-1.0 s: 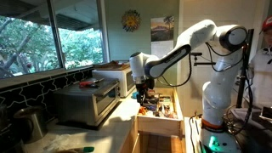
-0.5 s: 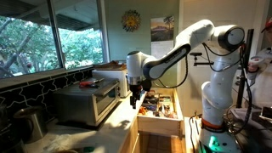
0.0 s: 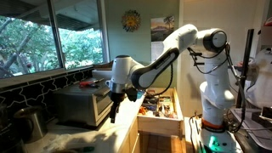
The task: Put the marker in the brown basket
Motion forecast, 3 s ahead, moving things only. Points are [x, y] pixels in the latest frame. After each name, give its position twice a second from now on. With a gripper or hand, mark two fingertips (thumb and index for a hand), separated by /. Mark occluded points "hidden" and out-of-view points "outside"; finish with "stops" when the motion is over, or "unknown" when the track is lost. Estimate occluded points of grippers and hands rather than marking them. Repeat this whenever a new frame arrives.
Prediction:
marker with green cap: [79, 150] [79, 150] [79, 150] [79, 150] [79, 150] [73, 143] [65, 137]
human hand: [244, 63]/[241, 64] [254, 74]/[252, 77] [256, 78]/[255, 83] [259, 79]/[259, 84] [258, 76]/[257, 82] [260, 67]/[261, 71] [265, 67]/[266, 71]
gripper: [117, 112]/[113, 122] [110, 116]/[106, 126] [101, 128]/[97, 140] [91, 139]/[87, 151] [85, 147]/[83, 151] [79, 140]/[78, 144] [66, 139]/[65, 143]

